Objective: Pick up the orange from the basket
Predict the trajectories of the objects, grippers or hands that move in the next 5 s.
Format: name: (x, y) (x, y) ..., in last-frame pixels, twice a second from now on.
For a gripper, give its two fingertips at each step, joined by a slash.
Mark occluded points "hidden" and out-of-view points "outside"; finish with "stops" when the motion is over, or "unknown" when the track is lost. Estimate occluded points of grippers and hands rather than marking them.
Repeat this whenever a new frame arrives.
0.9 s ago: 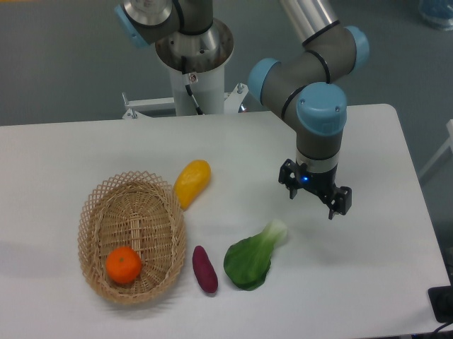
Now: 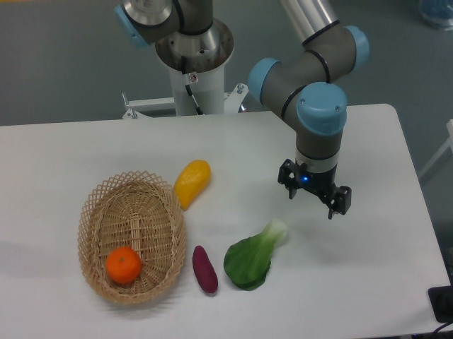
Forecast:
orange: (124, 265) (124, 265) (124, 265) (124, 265) (124, 265) (124, 265) (125, 266) (126, 267) (128, 269) (127, 267) (151, 262)
gripper: (331, 215)/(295, 197) (329, 214)/(290, 200) (319, 220)/(279, 210) (287, 231)/(246, 222) (231, 244)/(189, 236) (181, 265)/(139, 257) (150, 267)/(111, 256) (146, 269)/(108, 259) (148, 271)/(111, 262) (137, 268)/(115, 263) (160, 265)/(136, 260)

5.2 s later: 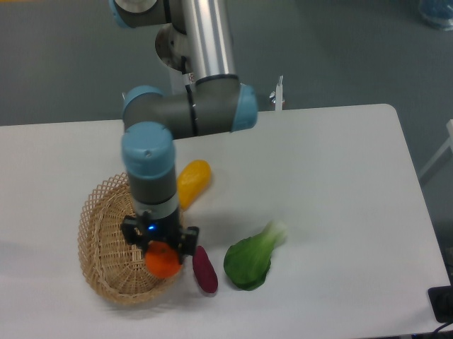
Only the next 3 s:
orange: (163, 260) (219, 242) (266, 221) (297, 210) (311, 207) (317, 207) (319, 206)
gripper: (174, 260)/(150, 256) (232, 245)/(207, 241) (275, 224)/(251, 218) (308, 214)/(286, 205) (324, 211)/(303, 201) (329, 213)/(307, 202) (331, 210)/(309, 199)

